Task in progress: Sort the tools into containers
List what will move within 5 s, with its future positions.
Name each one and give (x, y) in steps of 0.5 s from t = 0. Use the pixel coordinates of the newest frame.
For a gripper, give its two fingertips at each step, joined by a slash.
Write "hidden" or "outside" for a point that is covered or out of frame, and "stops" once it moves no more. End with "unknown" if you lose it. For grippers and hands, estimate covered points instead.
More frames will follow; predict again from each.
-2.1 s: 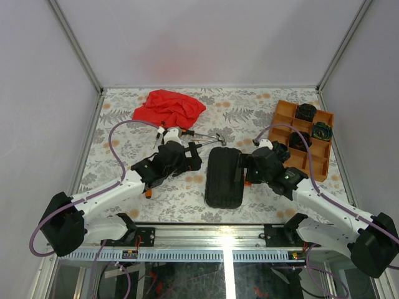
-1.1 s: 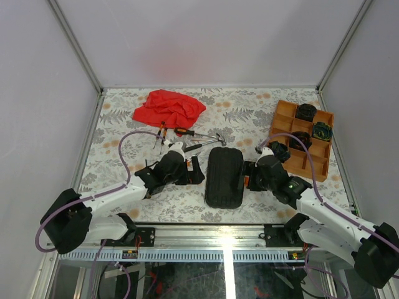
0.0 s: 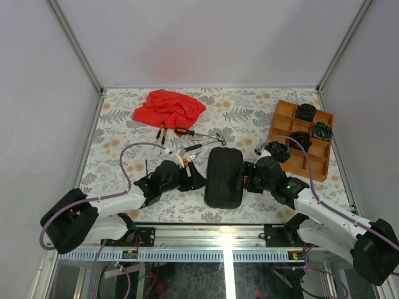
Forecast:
black tool case: (224, 178) (224, 178) (224, 178) (224, 178) (225, 176) (224, 174) (224, 173) (224, 172) (224, 171) stops
robot's left gripper: (198, 182)/(208, 180) (197, 177)/(198, 177) (199, 185)/(199, 185) (207, 186)/(207, 186) (208, 185)/(208, 185) (209, 184)/(209, 184) (209, 184)/(209, 184) (210, 184)/(210, 184) (211, 185)/(211, 185) stops
robot's right gripper: (229, 183)/(243, 185) (229, 183)/(244, 185) (229, 183)/(244, 185) (228, 183)/(243, 185) (228, 182)/(242, 183) (226, 178)/(241, 178) (226, 176)/(241, 176) (227, 175)/(241, 176) (221, 169)/(234, 170) (215, 164)/(225, 164) (206, 162)/(215, 162)

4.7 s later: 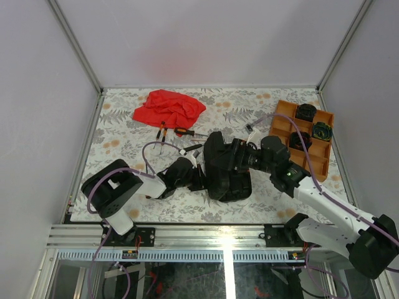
black tool case: (226, 169) (224, 168) (224, 168) (224, 168) (224, 168) (223, 169) (223, 170) (227, 174) (228, 174) (228, 175) (228, 179)
robot's left gripper: (213, 185)/(213, 185) (214, 185)/(214, 185) (213, 186)/(213, 186) (206, 188)/(207, 188) (194, 182)/(194, 182) (179, 183)/(185, 182) (176, 182)/(186, 178) (178, 182)/(189, 178) (177, 175)/(188, 171) (176, 177)/(186, 173) (177, 179)/(186, 175)
robot's right gripper: (211, 162)/(221, 163) (202, 166)/(211, 167) (200, 167)/(210, 168) (210, 160)/(223, 159) (228, 164)/(243, 163) (226, 178)/(238, 175) (222, 186)/(231, 185) (222, 197)/(230, 196) (224, 182)/(235, 181) (223, 179)/(234, 177) (225, 182)/(232, 180)

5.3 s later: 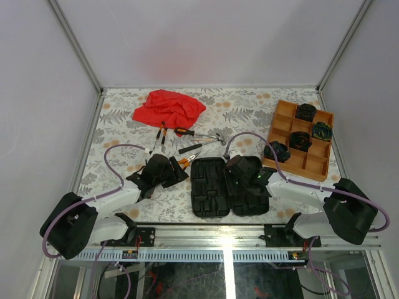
black tool case: (229, 186) (231, 191) (224, 188) (217, 183) (219, 184) stops
robot's left gripper: (178, 178)/(187, 174) (177, 178)/(187, 174) (176, 177)/(186, 172) (172, 176)/(182, 171) (171, 176)/(182, 171) (170, 173)/(181, 169) (167, 169)/(177, 164) (147, 166)/(159, 159) (141, 174)/(152, 167) (145, 183)/(154, 177) (149, 184)/(155, 180)
robot's right gripper: (226, 191)/(231, 189) (229, 197)/(235, 195) (220, 191)/(226, 188) (210, 182)/(217, 179) (216, 186)/(224, 184) (215, 180)/(229, 175) (230, 172)/(247, 168) (235, 172)/(251, 169) (232, 174)/(249, 171) stops

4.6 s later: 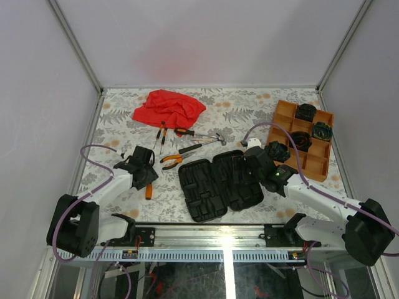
orange-handled screwdriver: (149, 183) (151, 183) (153, 183) (159, 181) (170, 176) (188, 177) (177, 175) (167, 176) (162, 181) stops
robot's left gripper: (146, 184)/(154, 178) (150, 184)/(155, 181) (153, 183)/(156, 181) (159, 181)/(161, 180) (170, 175)/(172, 175) (187, 176)/(189, 176) (186, 174)/(188, 174) (165, 176)/(168, 175) (158, 182)/(162, 180) (155, 178)/(164, 173) (159, 167)/(170, 163)
robot's right gripper: (232, 175)/(248, 172) (231, 175)/(247, 172) (233, 175)/(249, 172) (235, 174)/(252, 172) (236, 172)/(252, 170) (235, 168)/(251, 167) (232, 170)/(247, 169) (227, 170)/(242, 165) (222, 170)/(237, 163) (214, 146)/(228, 138) (200, 133)/(208, 123)

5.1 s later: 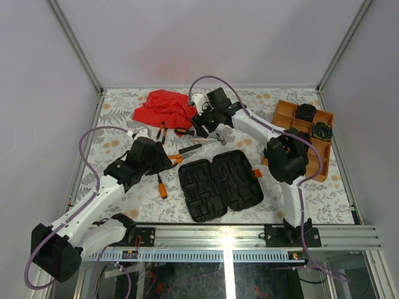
black-handled screwdriver: (193, 133) (193, 133) (193, 133) (193, 131) (196, 129) (199, 126) (203, 137) (204, 160) (203, 163) (203, 166) (203, 167)
robot's left gripper: (159, 165)/(170, 162) (154, 157)/(166, 155) (152, 156)/(164, 154) (152, 157)/(165, 155) (152, 158)/(165, 155) (150, 158)/(165, 155) (159, 153)/(175, 147) (179, 155)/(194, 149) (189, 153)/(203, 147) (195, 153)/(209, 147) (199, 151)/(207, 148)
robot's right gripper: (198, 135)/(205, 125) (197, 140)/(202, 130) (199, 139)/(201, 134) (199, 135)/(199, 135) (198, 133)/(198, 133) (200, 129)/(200, 129) (212, 145)/(212, 145) (206, 168)/(206, 168) (207, 171)/(207, 170) (202, 172)/(202, 172) (202, 173)/(202, 173)

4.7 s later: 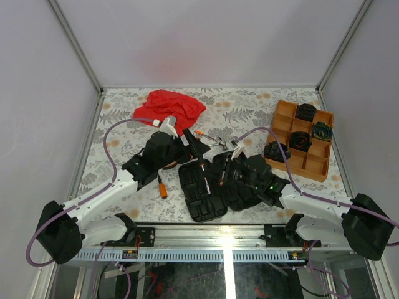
black-handled screwdriver: (203, 167) (204, 168) (205, 168) (205, 170) (204, 172) (205, 172) (206, 172) (210, 173) (213, 177) stops
robot's left gripper: (196, 152)/(209, 147) (200, 151)/(206, 148) (201, 151)/(205, 149) (200, 154)/(205, 152) (201, 156)/(206, 155) (201, 157)/(206, 156) (201, 157)/(209, 154) (193, 153)/(204, 149) (180, 160)/(193, 156) (176, 165)/(189, 160) (175, 167)/(188, 163)
robot's right gripper: (201, 173)/(202, 172) (204, 173)/(204, 173) (205, 174)/(208, 173) (202, 166)/(209, 164) (201, 163)/(206, 162) (200, 163)/(203, 162) (203, 163)/(206, 162) (206, 162)/(209, 162) (210, 169)/(213, 168) (208, 172)/(212, 171) (208, 173)/(212, 172)

